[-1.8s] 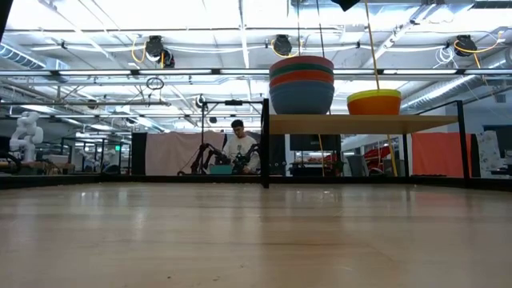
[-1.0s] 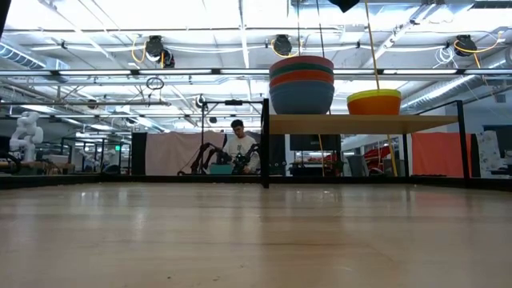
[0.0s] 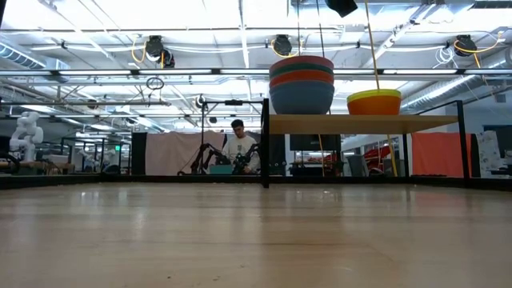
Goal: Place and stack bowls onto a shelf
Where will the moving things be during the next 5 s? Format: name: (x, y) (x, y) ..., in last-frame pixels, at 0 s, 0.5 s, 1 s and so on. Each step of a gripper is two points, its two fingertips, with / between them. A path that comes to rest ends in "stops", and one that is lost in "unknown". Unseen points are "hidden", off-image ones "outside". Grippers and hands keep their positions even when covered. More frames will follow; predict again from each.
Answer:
translucent purple bowl: hidden hidden hidden hidden (298, 15) (359, 48) (375, 77) (369, 95) (369, 100) stops
right gripper: outside outside outside outside (286, 21)/(289, 16) (357, 37)/(360, 34) (372, 70)/(373, 68) (367, 88)/(370, 85) (366, 82)/(371, 78) (366, 55)/(371, 50) outside

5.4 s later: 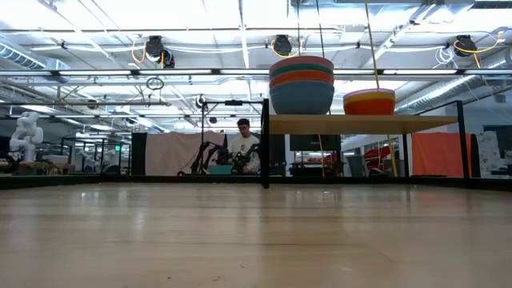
left gripper: outside outside outside outside outside outside outside outside (38, 10)/(58, 10) (40, 32)/(60, 32) (43, 63)/(64, 64)

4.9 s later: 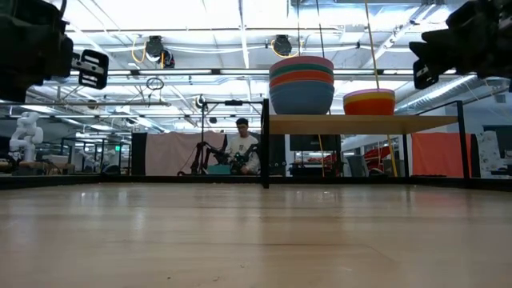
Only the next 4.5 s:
left gripper: (43, 61)/(64, 62) (45, 70)/(65, 72) (46, 78)/(67, 81) stops
right gripper: (410, 46)/(422, 35) (405, 58)/(415, 48) (399, 71)/(409, 61) stops

